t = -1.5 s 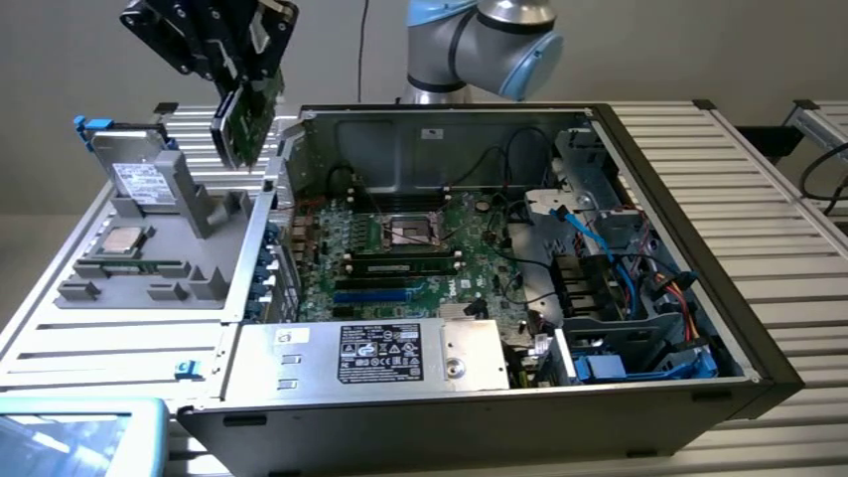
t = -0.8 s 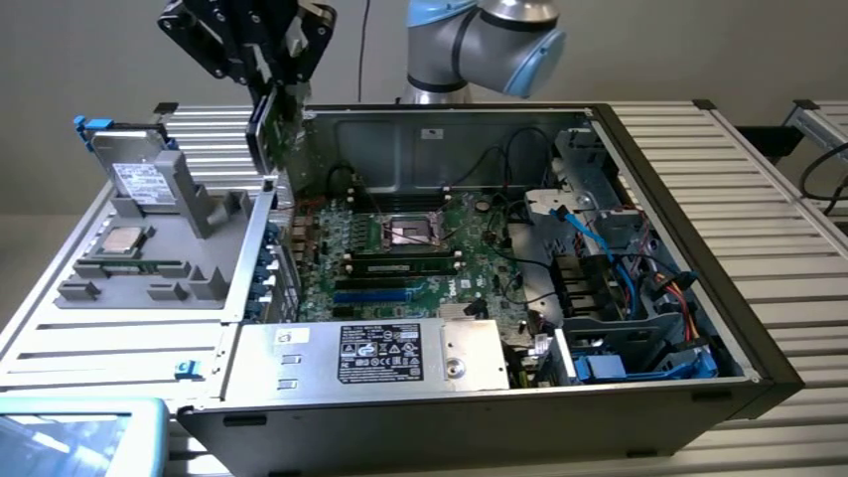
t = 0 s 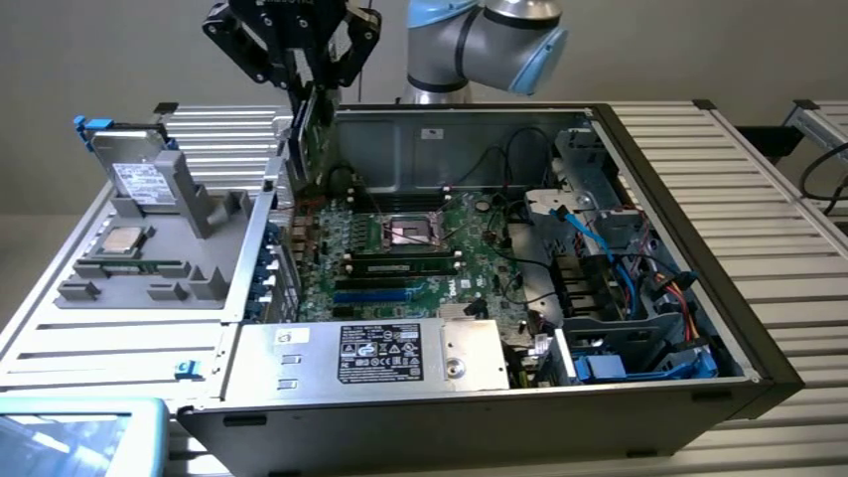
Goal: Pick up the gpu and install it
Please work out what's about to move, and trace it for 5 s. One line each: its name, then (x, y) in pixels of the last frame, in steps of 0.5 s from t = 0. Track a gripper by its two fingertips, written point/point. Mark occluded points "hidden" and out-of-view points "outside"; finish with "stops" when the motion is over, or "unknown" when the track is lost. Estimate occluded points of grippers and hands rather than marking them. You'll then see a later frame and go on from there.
green graphics card with black cooler: (313, 129) (333, 131) (352, 134) (372, 136) (399, 136) (425, 136) (451, 135) (466, 135) (474, 134) stops
gripper: (324, 116)/(304, 116) (346, 120)/(326, 119) (366, 125)/(345, 124) (386, 131)/(365, 130) (411, 133)/(390, 132) (435, 133)/(415, 132) (460, 134)/(440, 133) (471, 133)/(450, 132) (479, 132)/(459, 131) (486, 132)/(466, 131) (486, 132)/(466, 131)

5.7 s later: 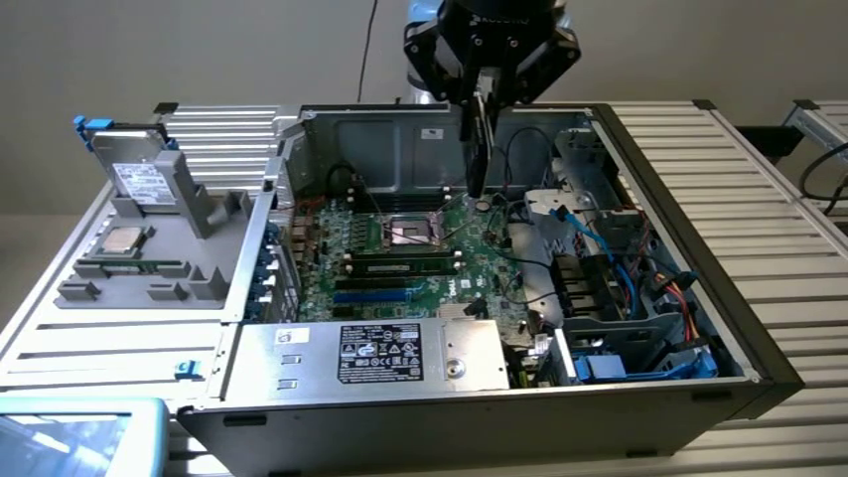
green graphics card with black cooler: (477, 134) (474, 133) (471, 132) (467, 131) (463, 131) (458, 131) (454, 131) (449, 131) (446, 132) (442, 134) (439, 135)
gripper: (485, 132)/(465, 131) (482, 131)/(462, 132) (479, 131)/(459, 132) (475, 130)/(456, 133) (472, 130)/(454, 134) (469, 131)/(451, 135) (465, 132)/(449, 137) (463, 133)/(447, 140) (460, 135)/(445, 142) stops

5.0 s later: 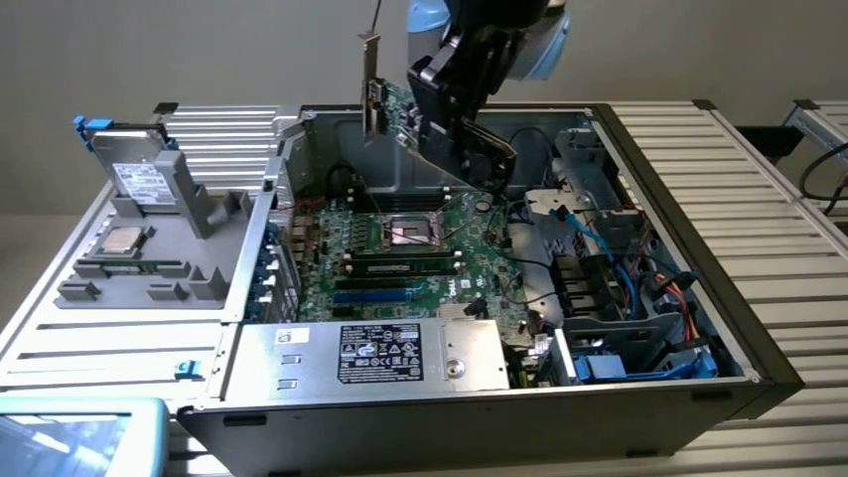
green graphics card with black cooler: (439, 135) (436, 137) (433, 140) (431, 142) (430, 144) (429, 147) (432, 151) (436, 154) stops
gripper: (455, 138)/(443, 147) (452, 140)/(442, 150) (450, 142)/(442, 152) (448, 144)/(442, 155) (447, 146)/(442, 158) (447, 150)/(443, 162) (450, 154)/(448, 166) (453, 155)/(452, 167) stops

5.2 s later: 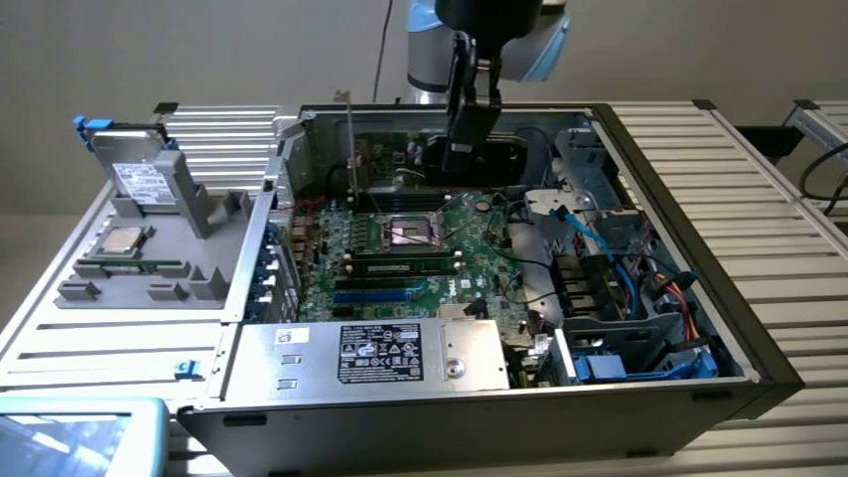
green graphics card with black cooler: (439, 160) (429, 163) (419, 166) (410, 169) (402, 171) (398, 171) (394, 171) (389, 173) (386, 176) (382, 178) (379, 182)
gripper: (455, 156)/(456, 167) (452, 158)/(453, 169) (446, 163)/(447, 175) (431, 165)/(432, 177) (420, 166)/(421, 178) (419, 166)/(420, 178) (413, 166)/(413, 178) (408, 167)/(409, 178) (405, 170)/(406, 181) (402, 172)/(402, 183) (400, 175)/(400, 186)

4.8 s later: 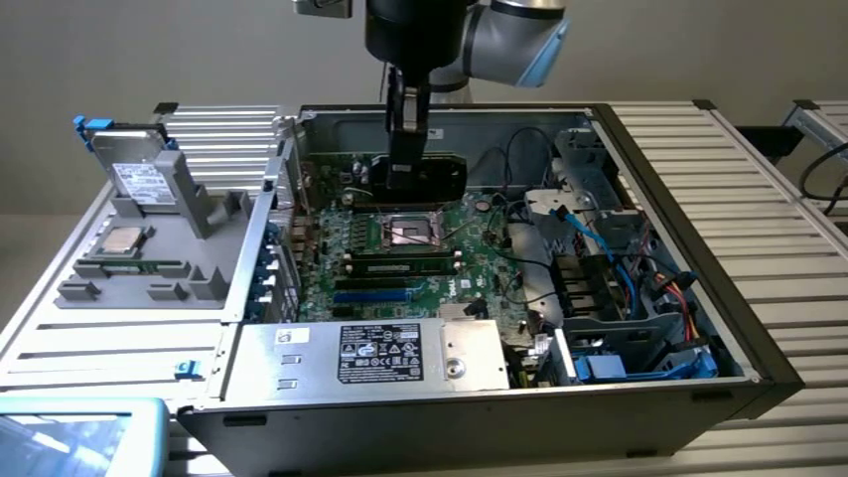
green graphics card with black cooler: (380, 180) (378, 184) (375, 186) (373, 190) (370, 194) (369, 197) (367, 201) (366, 208) (366, 216) (367, 223) (367, 229)
gripper: (400, 174)/(400, 185) (399, 177)/(399, 189) (398, 181)/(398, 193) (393, 184)/(393, 196) (392, 188)/(392, 199) (391, 193)/(391, 204) (390, 195)/(389, 207) (389, 200)/(389, 212) (388, 210)/(388, 222) (388, 216)/(388, 228) (388, 222)/(388, 234)

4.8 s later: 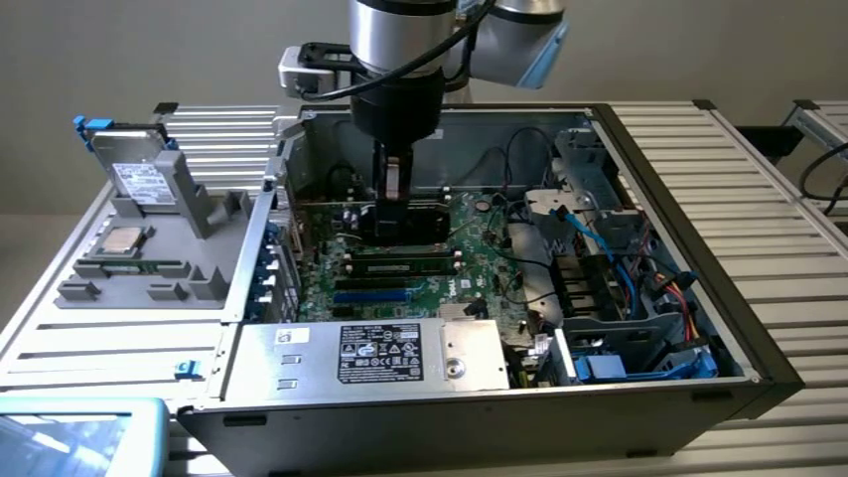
green graphics card with black cooler: (367, 227) (368, 232) (367, 238) (364, 244) (364, 249) (364, 254) (363, 259) (362, 262) (362, 265) stops
gripper: (388, 219)/(388, 231) (388, 225)/(388, 238) (387, 231)/(387, 244) (386, 237)/(386, 250) (385, 244)/(385, 257) (385, 250)/(385, 262) (384, 254)/(383, 266) (383, 257)/(383, 270) (382, 259)/(382, 272) stops

